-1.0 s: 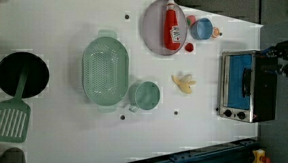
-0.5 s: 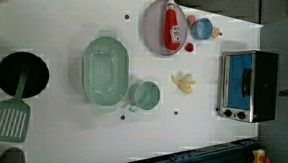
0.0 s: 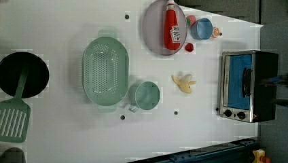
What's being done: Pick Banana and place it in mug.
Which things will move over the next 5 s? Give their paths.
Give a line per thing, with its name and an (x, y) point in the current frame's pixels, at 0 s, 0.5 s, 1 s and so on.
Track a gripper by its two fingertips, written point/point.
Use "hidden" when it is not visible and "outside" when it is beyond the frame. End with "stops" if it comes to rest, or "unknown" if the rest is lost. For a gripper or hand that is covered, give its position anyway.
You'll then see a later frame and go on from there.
peeled yellow toy banana: (184, 84) (184, 84) (184, 84) (184, 84) (184, 86) (186, 82) (191, 84) (219, 87) (217, 87) (197, 91) (159, 100)
black robot gripper: (258, 83)/(271, 101) (203, 89)/(218, 100) (188, 85)/(201, 93) (180, 81)/(194, 88) (174, 84)/(187, 91) (180, 81)/(188, 85) (186, 83)/(194, 87) (213, 86)/(222, 91) (211, 85)/(221, 91) (191, 89)/(200, 96) (154, 97)/(162, 104)

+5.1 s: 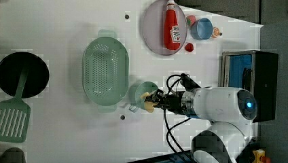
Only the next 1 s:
peeled yellow toy banana: (150, 102) (145, 97) (143, 94)
black robot gripper: (145, 100)/(153, 106) (142, 95)/(155, 106) (158, 89)/(173, 103)

